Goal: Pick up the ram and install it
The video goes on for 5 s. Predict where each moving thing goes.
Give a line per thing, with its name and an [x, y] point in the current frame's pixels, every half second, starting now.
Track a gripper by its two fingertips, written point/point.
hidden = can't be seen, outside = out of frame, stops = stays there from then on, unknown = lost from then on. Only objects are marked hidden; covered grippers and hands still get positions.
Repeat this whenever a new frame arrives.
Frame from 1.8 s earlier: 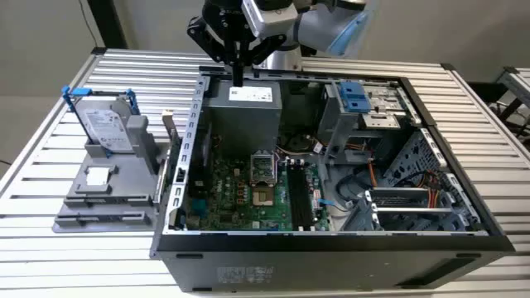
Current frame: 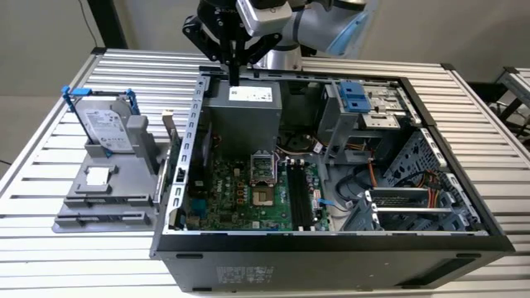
gripper: [236, 83]/[236, 83] [231, 82]/[231, 82] [226, 82]/[226, 82] [223, 82]/[223, 82] [220, 82]/[220, 82] [214, 82]/[214, 82] [206, 82]/[206, 82] [197, 82]/[197, 82] [188, 82]/[188, 82] [178, 81]/[178, 81] [169, 81]/[169, 81]

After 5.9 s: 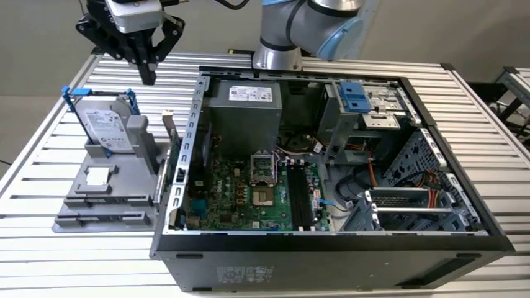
gripper: [151, 81]/[151, 81] [142, 81]/[142, 81] [131, 80]/[131, 80] [120, 80]/[120, 80] [108, 80]/[108, 80] [97, 80]/[97, 80] [86, 79]/[86, 79] [80, 79]/[80, 79] [80, 79]/[80, 79] [78, 83]/[78, 83] [74, 89]/[74, 89]

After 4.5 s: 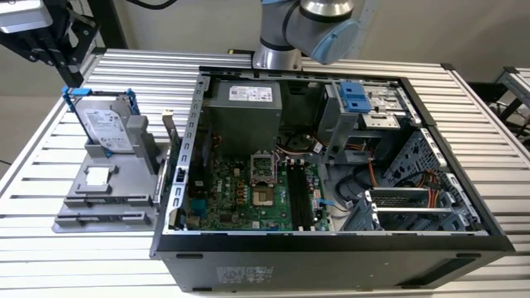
gripper: [78, 83]/[78, 83] [74, 89]/[74, 89] [70, 96]/[70, 96] [65, 103]/[65, 103] [60, 111]/[60, 111] [54, 120]/[54, 120] [49, 129]/[49, 129] stops

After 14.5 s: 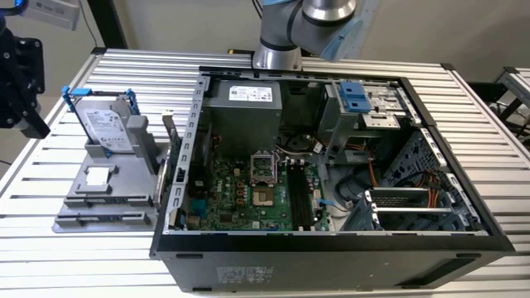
gripper: [41, 133]/[41, 133] [41, 133]/[41, 133] [40, 134]/[40, 134] [40, 134]/[40, 134] [40, 134]/[40, 134] [48, 101]/[18, 155] [48, 101]/[18, 155] [48, 101]/[18, 155] [51, 102]/[21, 156] [54, 105]/[25, 158] [56, 108]/[28, 161]

